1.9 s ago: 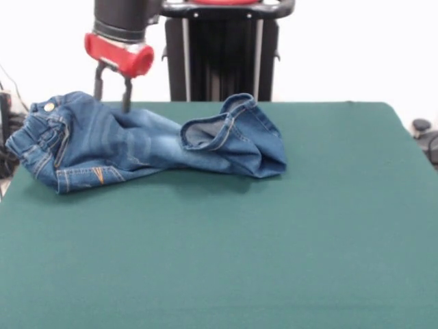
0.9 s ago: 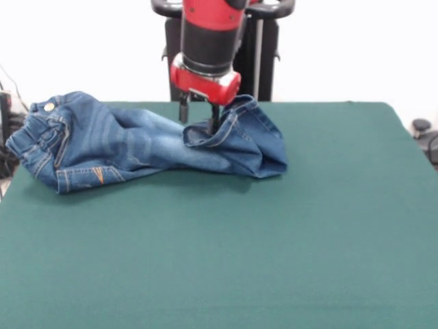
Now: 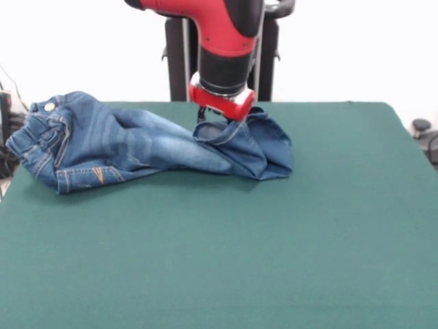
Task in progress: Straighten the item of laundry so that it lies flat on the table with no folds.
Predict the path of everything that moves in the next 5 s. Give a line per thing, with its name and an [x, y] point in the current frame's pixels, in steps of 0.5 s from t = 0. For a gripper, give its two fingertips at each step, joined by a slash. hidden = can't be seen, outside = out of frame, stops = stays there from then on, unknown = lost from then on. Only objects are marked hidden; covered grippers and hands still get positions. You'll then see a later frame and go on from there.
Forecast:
gripper: [225, 143]/[205, 134] [229, 128]/[210, 118] [271, 120]/[250, 112] [307, 143]/[285, 135] [314, 149]/[293, 141] [297, 123]/[274, 115] [266, 110]/[244, 101] [219, 127]/[198, 117] [202, 134]/[183, 124] [219, 134]/[200, 124] [234, 133]/[213, 124]

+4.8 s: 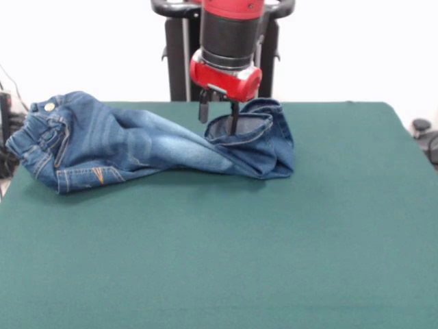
blue jeans: [145, 143] [145, 143] [146, 144] [156, 144] [162, 143] stops
gripper: [228, 132]/[208, 123] [236, 136]/[216, 127] [247, 142]/[228, 134] [293, 138]/[274, 130] [314, 135]/[294, 128] [338, 132]/[316, 125] [362, 125]/[339, 119] [367, 95]/[342, 88] [311, 87]/[285, 79] [242, 110]/[219, 99] [223, 132]/[203, 121]

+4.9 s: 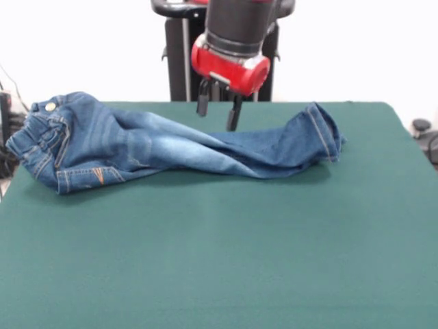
gripper: [227, 128]/[205, 117] [203, 145]/[184, 133] [179, 144]/[162, 132] [171, 136]/[156, 124] [176, 140]/[162, 129] [181, 134]/[167, 125] [179, 104]/[163, 96] [185, 111]/[168, 106] [189, 116]/[172, 111] [198, 108]/[180, 102] [211, 100]/[192, 93]

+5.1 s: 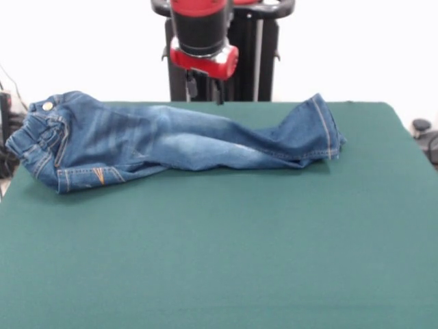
gripper: [216, 102]/[197, 96] [243, 125]/[222, 119] [255, 155]/[234, 150] [254, 158]/[234, 153] [245, 152]/[227, 144] [228, 102]/[215, 92] [237, 84]/[224, 75] [228, 105]/[212, 97] [213, 93]/[195, 83] [189, 82]/[171, 71] [156, 109]/[139, 97]

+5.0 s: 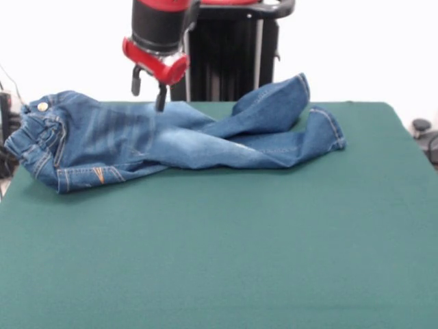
gripper: [155, 110]/[138, 98] [146, 129]/[130, 117] [137, 146]/[122, 134] [136, 148]/[120, 136] [133, 147]/[117, 135] [107, 119]/[92, 105] [66, 108]/[53, 92] [49, 118]/[35, 101] [59, 131]/[44, 116] [73, 138]/[58, 122] [78, 153]/[63, 138]

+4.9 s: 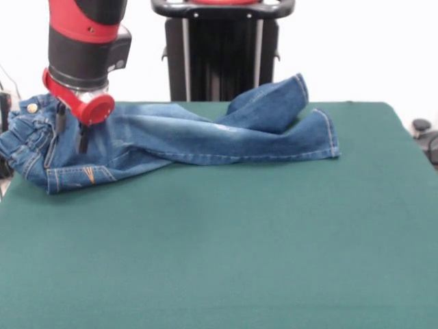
blue jeans: [159, 132] [159, 132] [159, 133] [160, 134] [159, 134] [159, 134] [159, 135] [155, 139] [149, 148] [139, 162] [130, 176]
gripper: [78, 150]/[63, 135] [83, 169]/[68, 154] [105, 186]/[91, 173] [129, 189]/[113, 177] [118, 189]/[103, 176] [115, 193]/[99, 182] [112, 196]/[96, 188] [107, 207]/[90, 200] [100, 220]/[82, 214] [90, 240]/[71, 234] [79, 269]/[59, 262]

